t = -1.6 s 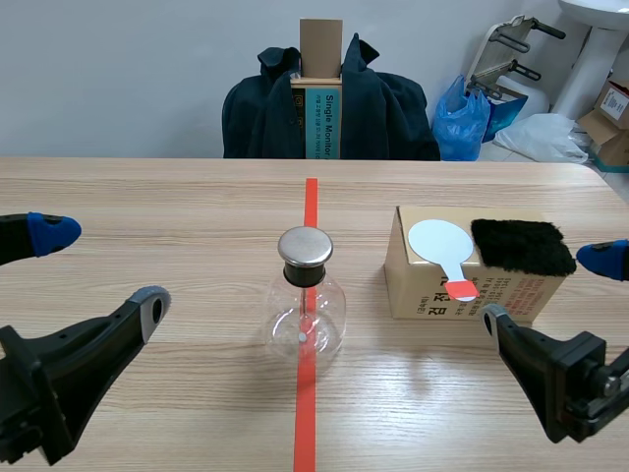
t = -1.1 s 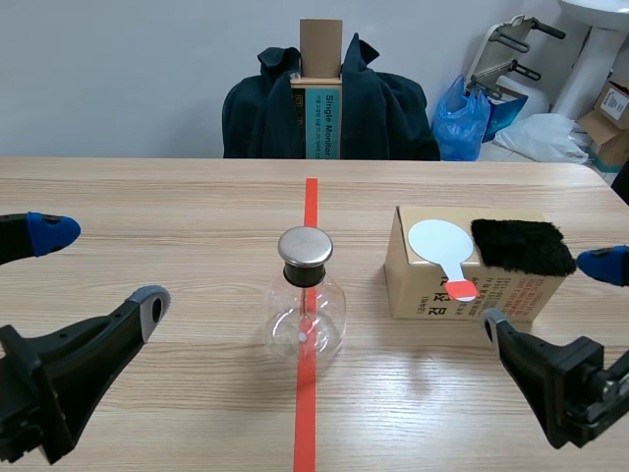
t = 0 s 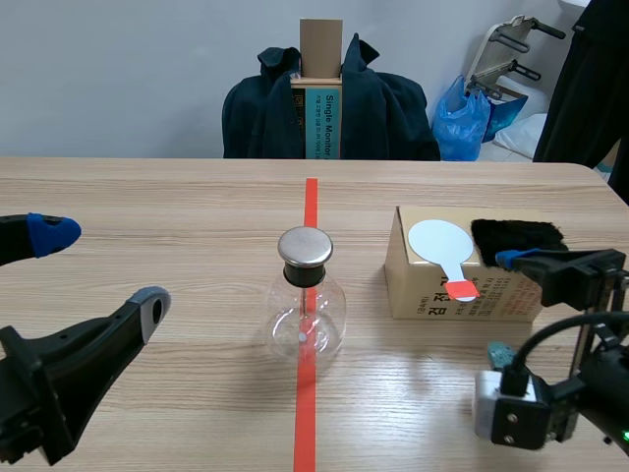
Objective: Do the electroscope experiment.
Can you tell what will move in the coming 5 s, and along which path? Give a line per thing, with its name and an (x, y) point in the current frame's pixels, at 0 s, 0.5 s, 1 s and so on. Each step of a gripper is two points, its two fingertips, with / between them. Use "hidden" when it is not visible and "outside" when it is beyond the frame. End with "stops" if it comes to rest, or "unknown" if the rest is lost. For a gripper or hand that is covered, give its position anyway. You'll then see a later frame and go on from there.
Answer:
white paddle with red-taped handle: (444, 253) (444, 253) (444, 253) (444, 252) (443, 235) (502, 112) hidden (488, 0) (422, 99) (365, 189) (343, 228)
robot's left gripper: (78, 238)/(157, 290) (78, 238)/(157, 290) (78, 237)/(157, 289) (84, 240)/(161, 295) (84, 240)/(161, 295) (120, 297)/(120, 297) (161, 302)/(161, 302) (253, 309)/(253, 309) (258, 315)/(258, 315) stops
robot's right gripper: (493, 345)/(506, 261) (450, 313)/(477, 233) (437, 316)/(465, 236) (449, 289)/(457, 267) (467, 268)/(467, 267) (491, 171)/(493, 170) outside outside (420, 147)/(420, 145) (413, 233)/(413, 232) (384, 251)/(384, 250)

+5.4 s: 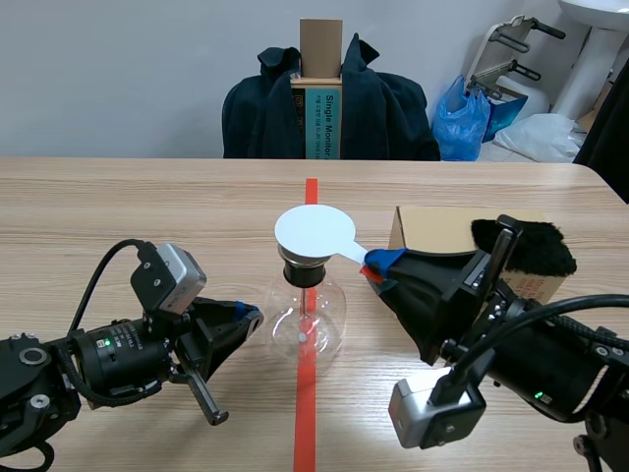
white paddle with red-taped handle: (325, 240) (332, 234) (427, 194) (391, 209) (355, 225) (330, 235) (347, 224) hidden hidden hidden hidden
robot's left gripper: (258, 316)/(258, 316) (258, 316)/(258, 316) (258, 316)/(258, 316) (258, 316)/(258, 316) (258, 316)/(258, 316) (258, 316)/(258, 316) (258, 316)/(258, 316) (258, 316)/(258, 316) (258, 316)/(258, 316) (193, 330)/(193, 330) (141, 321)/(174, 411)
robot's right gripper: (370, 264)/(371, 262) (375, 259)/(375, 258) (449, 218)/(449, 217) (446, 219)/(446, 218) (392, 245)/(392, 244) (370, 264)/(371, 262) (378, 257)/(378, 255) (463, 243)/(464, 242) outside outside outside

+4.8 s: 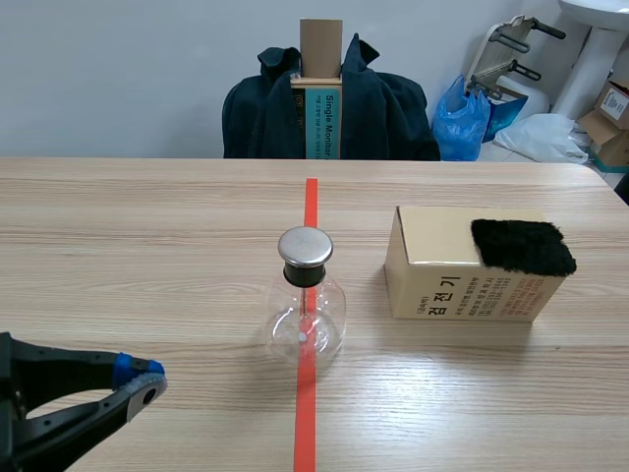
white paddle with red-taped handle: hidden (627, 140) (581, 208) (534, 261) (531, 263) (545, 259) (559, 255) (543, 255) (518, 256) (500, 257) (509, 256)
robot's left gripper: (160, 375)/(160, 375) (137, 307)/(179, 419) (137, 308)/(179, 420) (136, 309)/(179, 420) (136, 311)/(178, 423) (136, 317)/(177, 427) stops
robot's right gripper: outside outside (602, 254)/(603, 253) (558, 302)/(559, 301) (577, 288)/(578, 286) (569, 277)/(570, 275) (544, 281)/(544, 280) (578, 281)/(579, 280) (520, 285)/(520, 284) (565, 288)/(566, 286) (545, 288)/(545, 287)

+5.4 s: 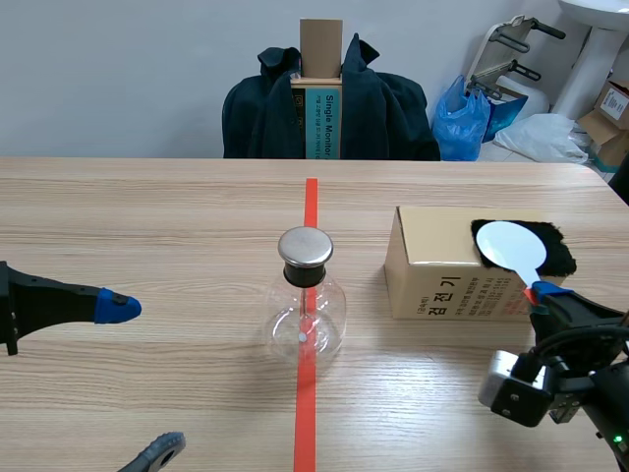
white paddle with red-taped handle: (516, 256) (490, 250) hidden hidden hidden (376, 69) (366, 143) (347, 203) (328, 219) (308, 236) (333, 228)
robot's left gripper: (136, 317)/(178, 428) (136, 317)/(178, 428) (149, 352)/(163, 388) (219, 353)/(219, 353) (254, 336)/(254, 336) stops
robot's right gripper: (542, 287)/(543, 286) (546, 203)/(547, 201) outside outside outside outside (387, 197)/(387, 196) (393, 238)/(394, 237) (361, 256)/(362, 254) (344, 269)/(345, 268) (360, 257)/(360, 255)

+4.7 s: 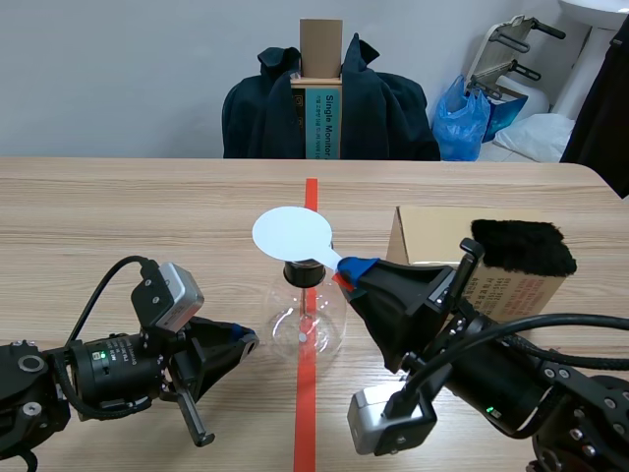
white paddle with red-taped handle: (301, 243) (355, 218) (393, 206) (330, 217) (298, 246) (331, 231) (364, 217) (371, 214) (340, 228) (326, 233) (341, 226)
robot's right gripper: (344, 269)/(345, 268) (382, 244)/(382, 242) (418, 233)/(419, 232) (368, 246)/(368, 245) (343, 273)/(343, 272) (349, 269)/(350, 268) (407, 236)/(408, 235) (392, 243)/(392, 241) (359, 263)/(360, 261) stops

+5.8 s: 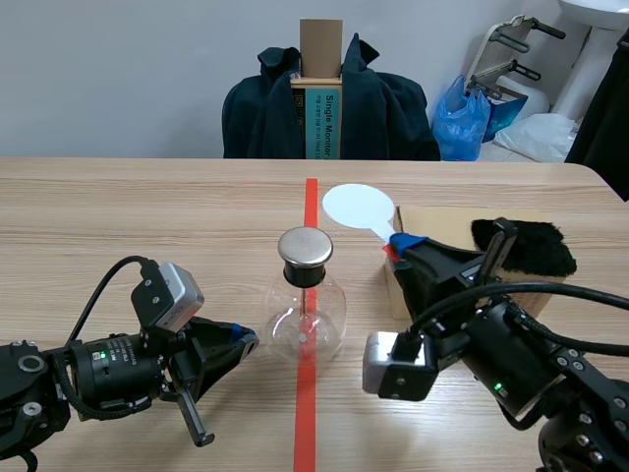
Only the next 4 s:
white paddle with red-taped handle: (365, 215) (398, 206) (336, 227) (292, 260) (318, 241) (344, 222) (371, 210) (350, 227) (318, 248)
robot's right gripper: (394, 242)/(394, 241) (422, 232)/(423, 231) (373, 253)/(373, 252) (337, 284)/(338, 283) (337, 284)/(337, 283) (374, 257)/(375, 255) (406, 234)/(407, 232) (386, 255)/(387, 253) (358, 275)/(358, 274)

